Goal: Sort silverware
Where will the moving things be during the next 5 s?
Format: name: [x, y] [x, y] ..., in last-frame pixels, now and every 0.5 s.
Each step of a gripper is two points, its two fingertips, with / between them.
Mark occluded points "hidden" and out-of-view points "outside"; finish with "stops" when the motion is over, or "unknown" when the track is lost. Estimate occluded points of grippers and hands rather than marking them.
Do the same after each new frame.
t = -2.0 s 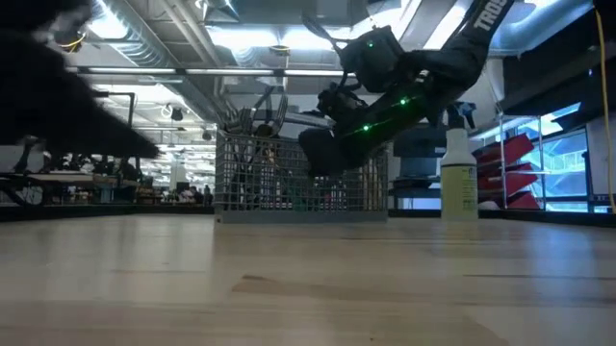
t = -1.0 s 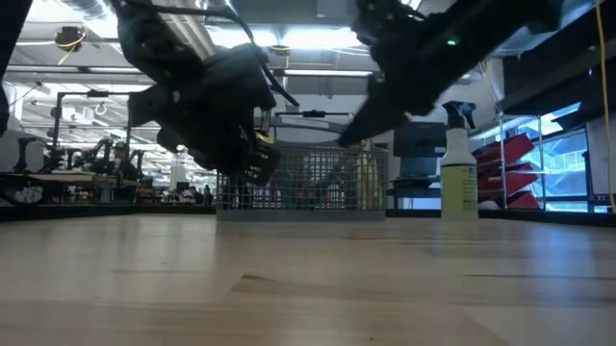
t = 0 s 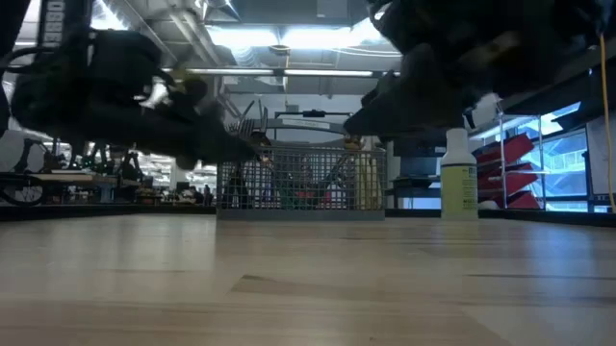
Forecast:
robot's left gripper: [258, 162]/[258, 162] [245, 130]/[245, 130] [222, 110]/[222, 110] [220, 113]/[220, 113] [217, 140]/[217, 140] [211, 148]/[211, 148] [184, 118]/[184, 118] [151, 90]/[151, 90] [146, 83]/[146, 83] [146, 107]/[146, 107] [146, 109]/[146, 109]
robot's right gripper: [342, 135]/[342, 135] [400, 113]/[400, 113] [445, 102]/[445, 102] [444, 112]/[444, 112] [431, 142]/[431, 142] [434, 127]/[434, 127] [452, 98]/[452, 99] [475, 80]/[475, 80] [493, 75]/[493, 75] [488, 82]/[488, 82] [488, 82]/[488, 82]

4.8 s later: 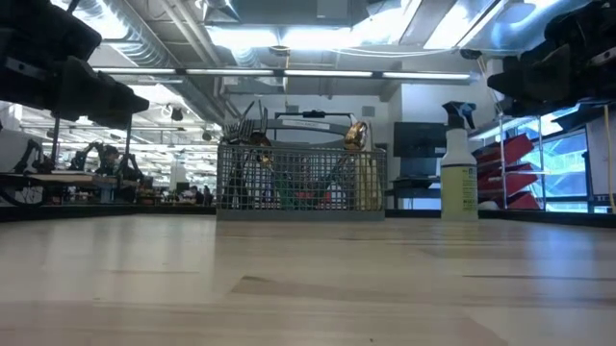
robot's right gripper: [488, 82]/[488, 82] [488, 82]/[488, 82] [488, 82]/[488, 82] [475, 87]/[475, 87] stops

